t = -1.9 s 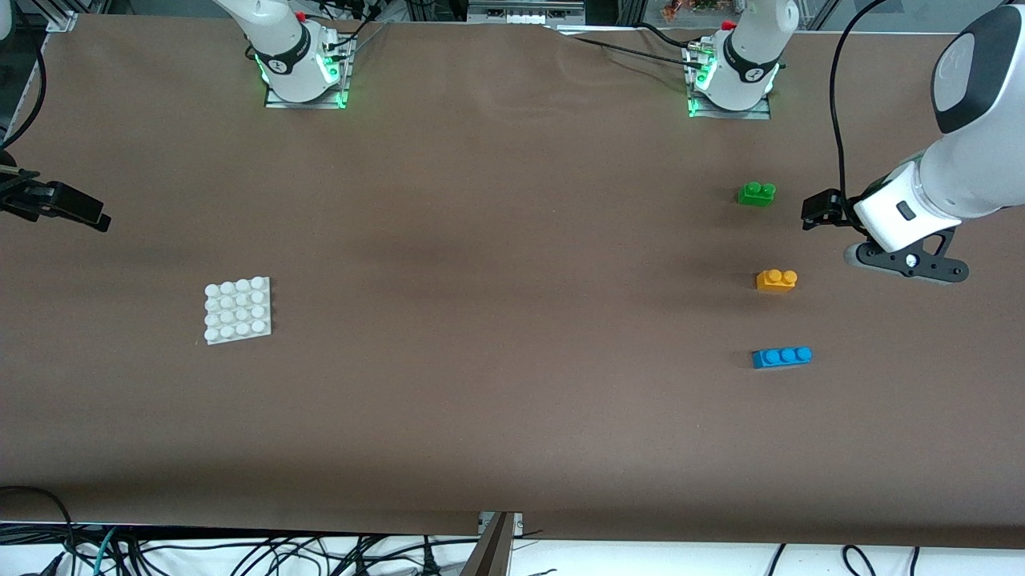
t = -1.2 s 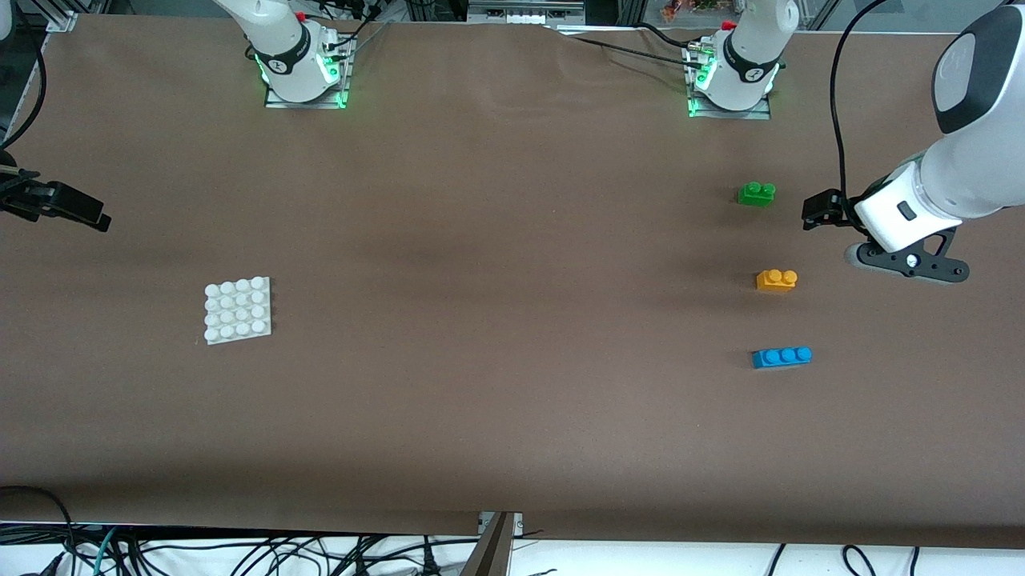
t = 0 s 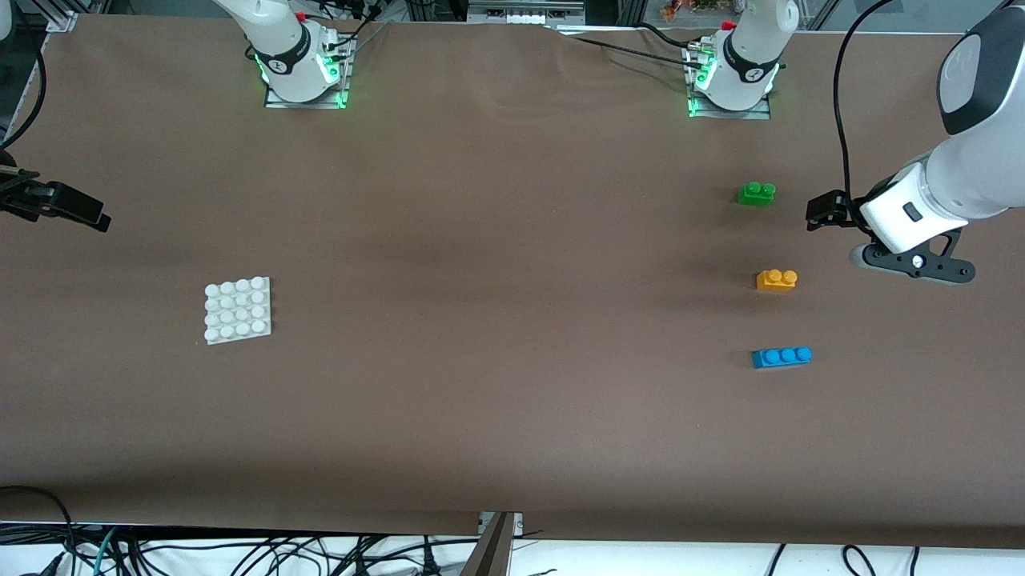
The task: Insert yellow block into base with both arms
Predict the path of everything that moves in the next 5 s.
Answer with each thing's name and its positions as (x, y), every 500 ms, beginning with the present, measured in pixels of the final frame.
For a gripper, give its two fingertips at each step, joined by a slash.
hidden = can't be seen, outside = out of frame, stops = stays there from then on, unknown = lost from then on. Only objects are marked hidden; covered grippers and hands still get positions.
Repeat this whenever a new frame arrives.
robot's left gripper: (812, 224)/(870, 236) (815, 225)/(874, 236) (815, 225)/(874, 236) (815, 225)/(874, 236) (815, 225)/(874, 236) (814, 224)/(873, 236) (815, 224)/(874, 236) (814, 224)/(873, 236) (807, 226)/(867, 235) (831, 231)/(895, 239) (859, 235)/(926, 241)
robot's right gripper: (40, 215)/(104, 224) (40, 215)/(104, 224) (41, 215)/(104, 224) (41, 216)/(105, 225) (47, 220)/(110, 229) (72, 231)/(132, 240) (124, 262)/(178, 266) (167, 285)/(214, 286) (184, 296)/(228, 296) (192, 299)/(234, 299) (195, 302)/(237, 299)

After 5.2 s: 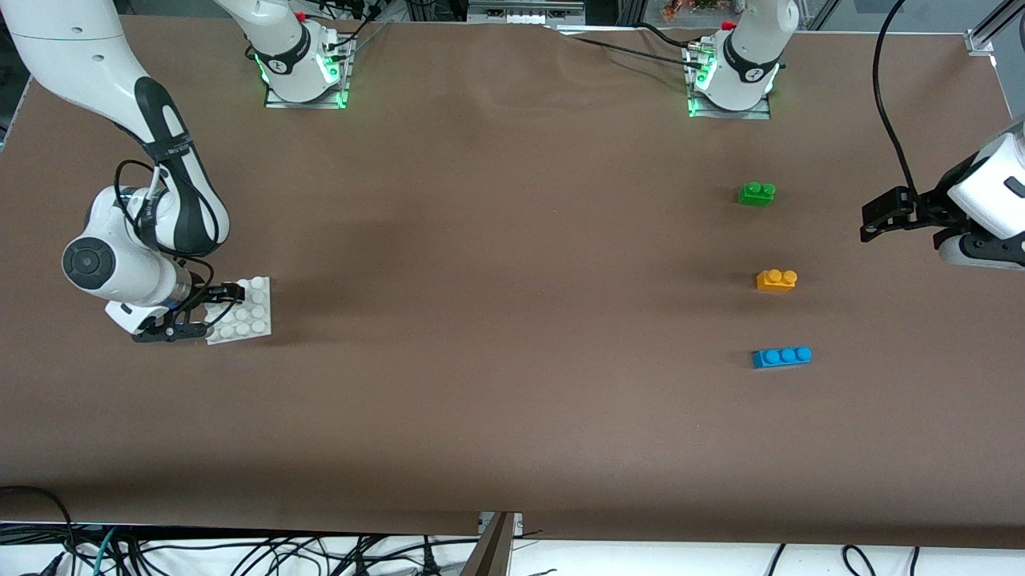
white studded base: (239, 310) (239, 310) (239, 310) (239, 310) (253, 313) (272, 316) (311, 315) (352, 312) (387, 309) (421, 305) (451, 298)
robot's right gripper: (195, 303)/(238, 300) (202, 306)/(244, 300) (204, 307)/(246, 300) (206, 308)/(247, 301) (217, 311)/(258, 304) (241, 316)/(280, 309) (277, 318)/(316, 312) (321, 311)/(360, 309) (355, 304)/(394, 305) (393, 299)/(432, 302) (429, 293)/(468, 293)

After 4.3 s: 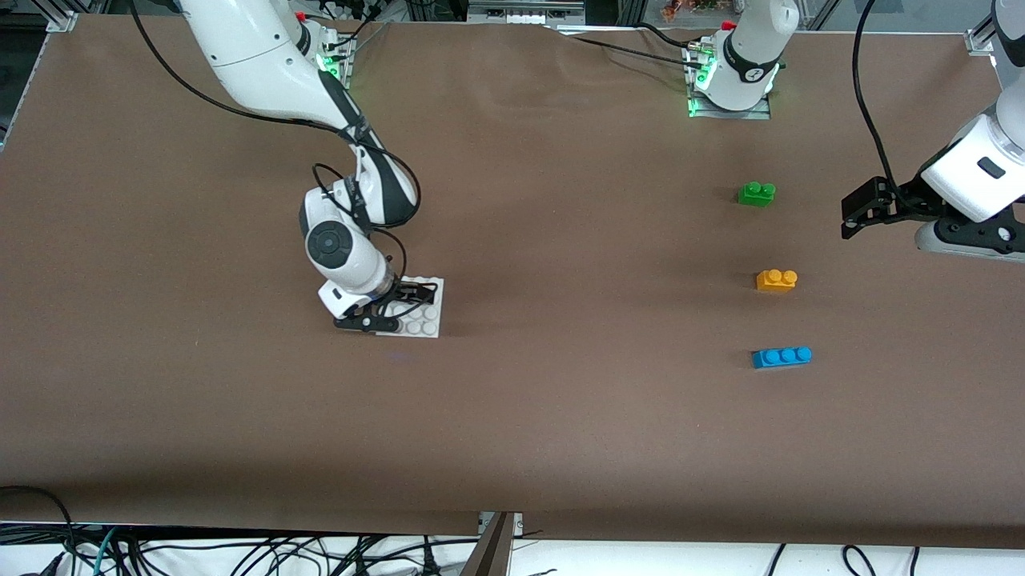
white studded base: (410, 307) (440, 301) (471, 294) (489, 291) (495, 290) (502, 290) stops
robot's right gripper: (378, 301)/(417, 304) (416, 296)/(456, 297) (443, 288)/(483, 288) (460, 285)/(500, 286) (466, 283)/(506, 285) (472, 284)/(512, 285) (474, 291)/(515, 290) (427, 312)/(473, 311) (308, 335)/(359, 339) (223, 322)/(279, 326) (170, 299)/(223, 306)

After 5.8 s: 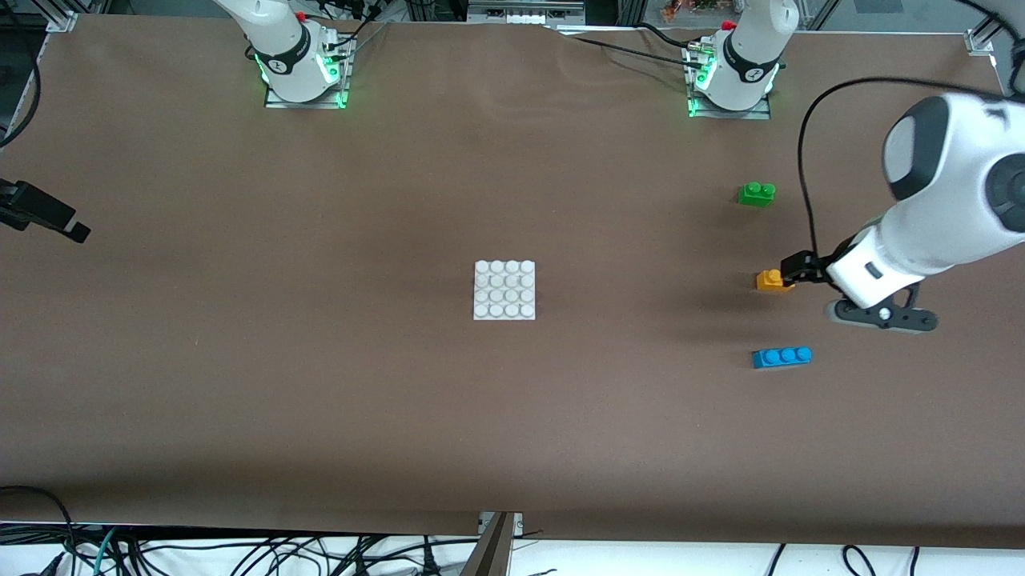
yellow block: (777, 280) (777, 280) (777, 280) (777, 280) (777, 280) (777, 280) (767, 283) (753, 288) (725, 289) (600, 274) hidden
robot's left gripper: (787, 280)/(843, 288) (774, 297)/(822, 303) (761, 300)/(805, 305) (769, 294)/(811, 297) (763, 285)/(804, 287) (762, 284)/(800, 287) (766, 286)/(795, 288) (765, 294)/(795, 297) (719, 292)/(750, 299) (587, 276)/(619, 278) (502, 273)/(533, 272)
robot's right gripper: (30, 226)/(83, 237) (9, 221)/(74, 227) (14, 219)/(80, 224) (18, 221)/(85, 226) (21, 222)/(87, 228) (25, 225)/(90, 230) stops

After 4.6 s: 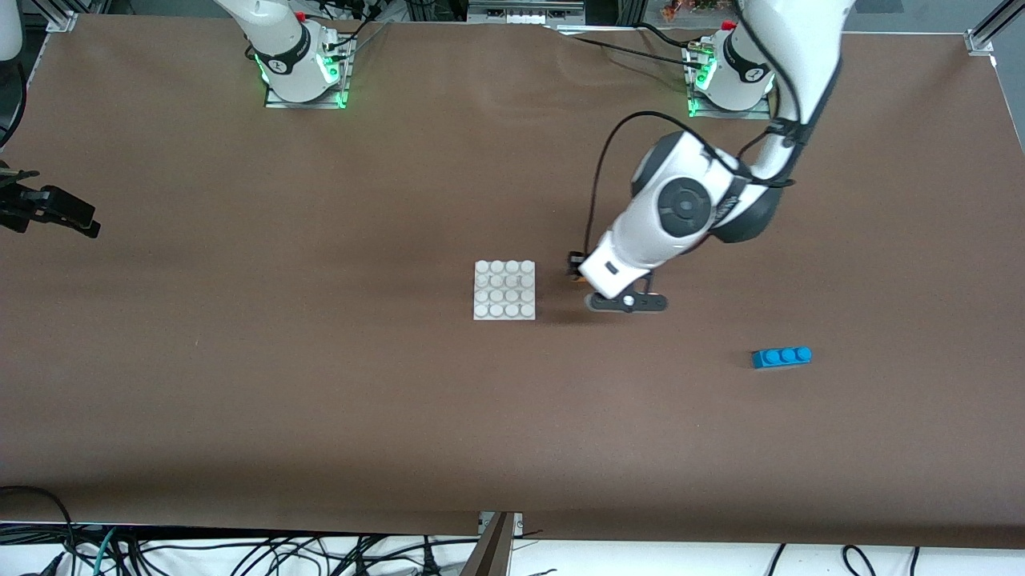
robot's left gripper: (575, 275)/(607, 276) (497, 275)/(528, 274) (487, 281)/(517, 277) (487, 280)/(516, 276) (488, 282)/(517, 277) (486, 277)/(515, 273) (489, 280)/(518, 277) (492, 284)/(521, 280) (487, 283)/(528, 277) (486, 282)/(528, 276) (506, 281)/(553, 275)

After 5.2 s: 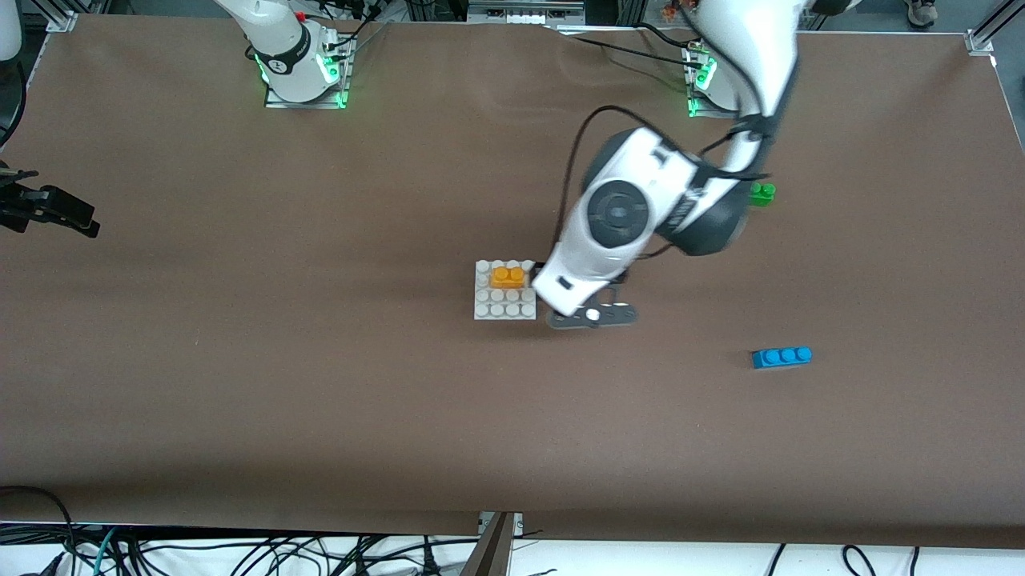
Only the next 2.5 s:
robot's left gripper: (552, 285)/(602, 282) (724, 271)/(782, 272) (841, 228)/(899, 228) (855, 221)/(917, 220) (856, 229)/(920, 228) (853, 230)/(916, 229)

